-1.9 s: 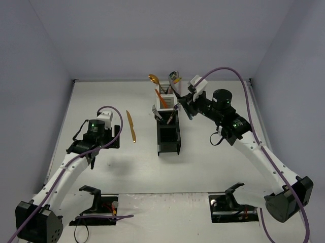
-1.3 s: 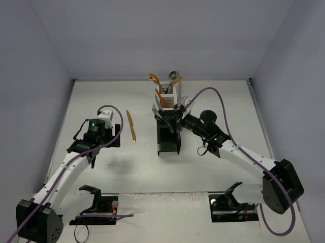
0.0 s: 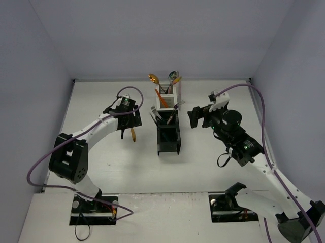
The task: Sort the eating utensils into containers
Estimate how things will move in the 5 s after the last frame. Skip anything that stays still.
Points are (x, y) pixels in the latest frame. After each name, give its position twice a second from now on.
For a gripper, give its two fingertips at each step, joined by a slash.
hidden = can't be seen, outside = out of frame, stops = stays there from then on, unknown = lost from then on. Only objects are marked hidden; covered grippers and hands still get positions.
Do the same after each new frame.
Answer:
gold knife: (131, 126) (131, 126) (131, 126) (127, 126) (128, 123) (140, 103) (166, 108) (168, 117) (169, 126) (173, 127) (173, 127)
robot's left gripper: (125, 127)/(137, 125) (129, 128)/(137, 126) (130, 129)/(134, 128) (128, 127)/(130, 127) (125, 128)/(126, 128) (132, 102)/(133, 102) (166, 112)/(167, 112) (170, 122)/(171, 122) (168, 128)/(169, 129) (163, 123)/(171, 129) (128, 104)/(141, 104)
robot's right gripper: (189, 112)/(207, 106) (199, 123)/(218, 118) (201, 126)/(220, 121) (201, 129)/(220, 123) (202, 130)/(221, 123) (203, 132)/(222, 124) (202, 131)/(221, 123) (203, 132)/(223, 125) (204, 132)/(223, 125) (200, 126)/(220, 120) (195, 92)/(212, 93)

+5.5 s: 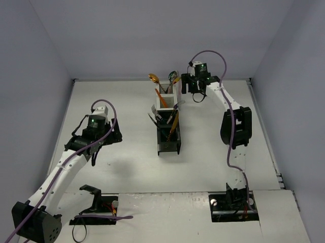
pink-handled knife: (180, 95) (180, 95) (180, 95) (180, 95) (180, 95) (180, 95) (180, 95) (181, 96) (190, 100) (203, 117) (205, 121)
robot's left gripper: (108, 137)/(120, 135) (110, 142)/(122, 140) (109, 143)/(121, 141) (109, 144)/(121, 142) (109, 144)/(121, 142) (108, 146)/(120, 144) (106, 147)/(118, 145) (105, 148)/(117, 145) (104, 148)/(117, 146) (104, 146)/(116, 143) (103, 145)/(115, 143)
robot's right gripper: (183, 92)/(194, 91) (179, 98)/(187, 97) (181, 95)/(189, 95) (189, 100)/(197, 100) (185, 100)/(193, 100) (177, 93)/(189, 92) (179, 90)/(192, 90) (181, 90)/(195, 91) (193, 97)/(207, 100) (202, 123)/(217, 127) (201, 119)/(216, 122)

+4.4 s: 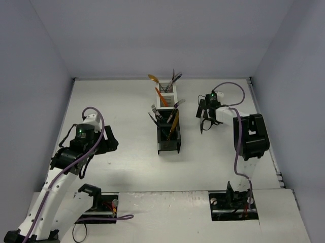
pink-handled knife: (203, 117) (204, 121) (207, 121) (209, 120) (206, 119) (205, 119) (205, 118) (205, 118) (205, 118) (210, 101) (195, 97)
robot's right gripper: (201, 118)/(216, 122) (202, 119)/(218, 122) (201, 125)/(201, 125) (206, 134)/(206, 135) (219, 124)/(219, 124) (215, 109)/(218, 110) (198, 111)/(211, 115) (201, 118)/(211, 122) (205, 119)/(206, 119) (208, 112)/(208, 112) (199, 98)/(199, 98)

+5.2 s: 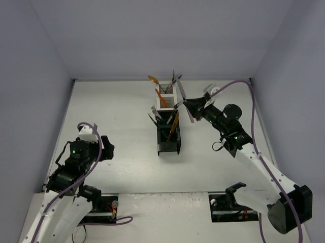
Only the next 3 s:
pink-handled knife: (184, 99) (172, 106) (164, 120) (161, 127) (158, 130) stops
robot's left gripper: (100, 146)/(113, 146) (97, 145)/(110, 144) (97, 145)/(110, 145) (98, 145)/(111, 144) (98, 145)/(111, 144) (96, 144)/(109, 144) (93, 144)/(106, 143)
robot's right gripper: (185, 101)/(186, 101) (168, 113)/(168, 113) (166, 123)/(166, 123) (167, 132)/(168, 131) (172, 123)/(182, 113) (215, 110)/(237, 108) (240, 118)/(263, 123)

